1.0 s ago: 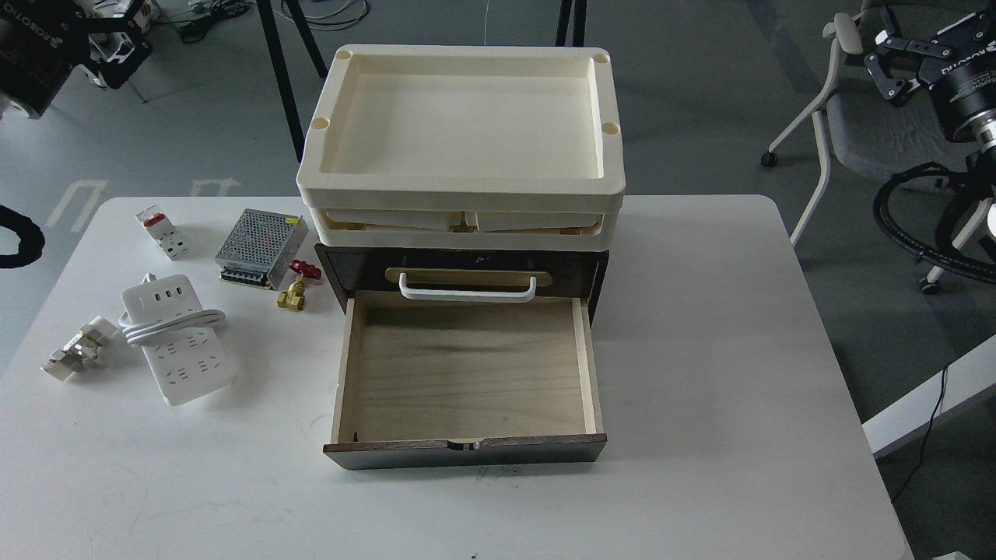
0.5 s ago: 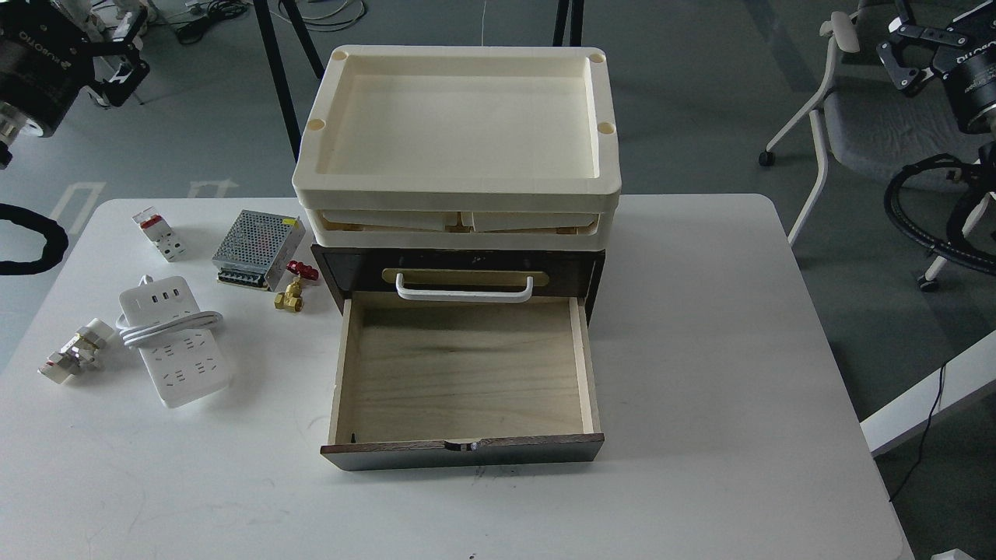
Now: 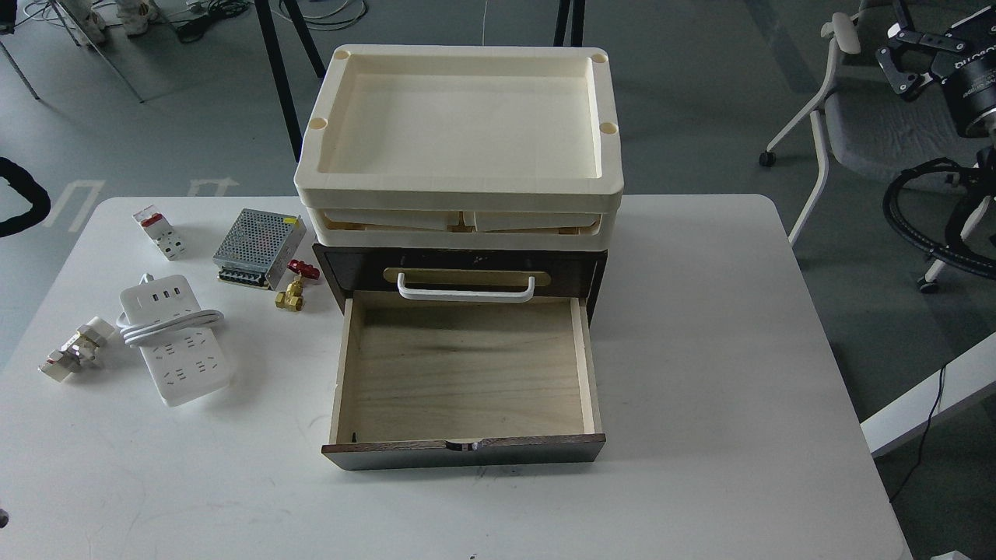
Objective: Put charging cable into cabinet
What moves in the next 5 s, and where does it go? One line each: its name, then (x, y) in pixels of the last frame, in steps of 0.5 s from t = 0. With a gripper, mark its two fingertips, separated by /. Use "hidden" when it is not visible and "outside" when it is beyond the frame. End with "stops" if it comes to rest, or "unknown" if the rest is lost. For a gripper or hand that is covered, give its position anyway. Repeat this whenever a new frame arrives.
white power strip with coiled cable: (176, 339) (176, 339) (176, 339) (176, 339) (176, 339) (176, 339) (176, 339) (182, 335) (158, 308) (195, 370) (387, 391)
robot's left gripper: outside outside (201, 292)/(151, 266) (224, 301)/(176, 265) (217, 333)/(171, 295) (201, 337)/(168, 308) (192, 334)/(170, 315) (185, 316)/(183, 314) (135, 272)/(132, 270) (161, 328)/(157, 325) (369, 353)/(367, 352)
robot's right gripper: outside outside/(901, 23) outside/(906, 37) outside/(897, 39) outside/(904, 55) outside/(902, 64) outside/(902, 71) outside/(903, 78) outside/(908, 86) outside/(923, 90) outside/(933, 92)

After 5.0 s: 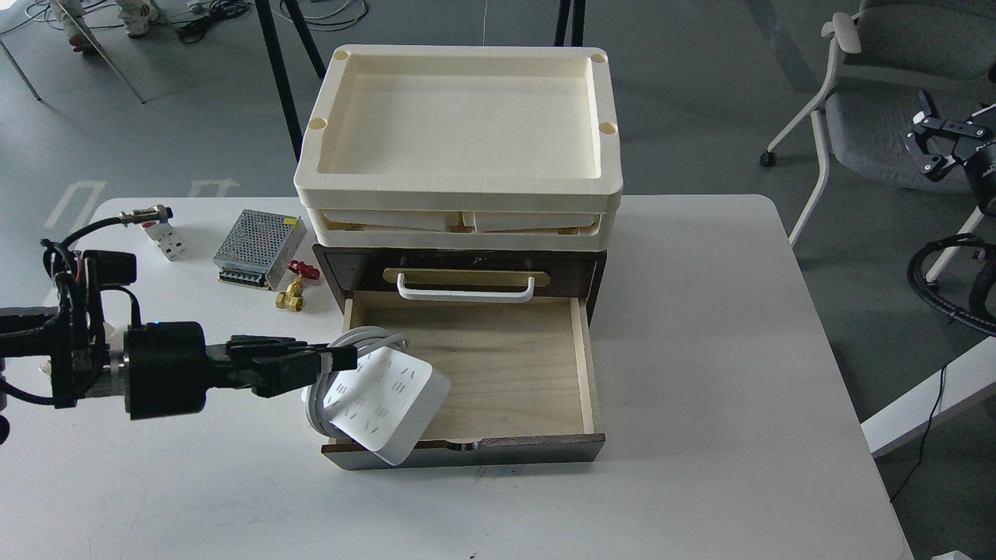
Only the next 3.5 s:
white power strip with coiled cable: (375, 397) (508, 339) (470, 359) (430, 362) (411, 362) (417, 366) (467, 378) (468, 378)
robot's left gripper: (350, 353)/(348, 351) (485, 308)/(483, 309) (446, 333)/(444, 334) (409, 335)/(406, 336) (385, 341)/(383, 342) (394, 337)/(383, 345) (385, 295)/(370, 326) (160, 181)/(183, 237)
robot's right gripper: outside/(931, 92) outside/(932, 108) outside/(928, 109) outside/(930, 117) outside/(929, 118) outside/(928, 120) outside/(927, 121) outside/(926, 72)

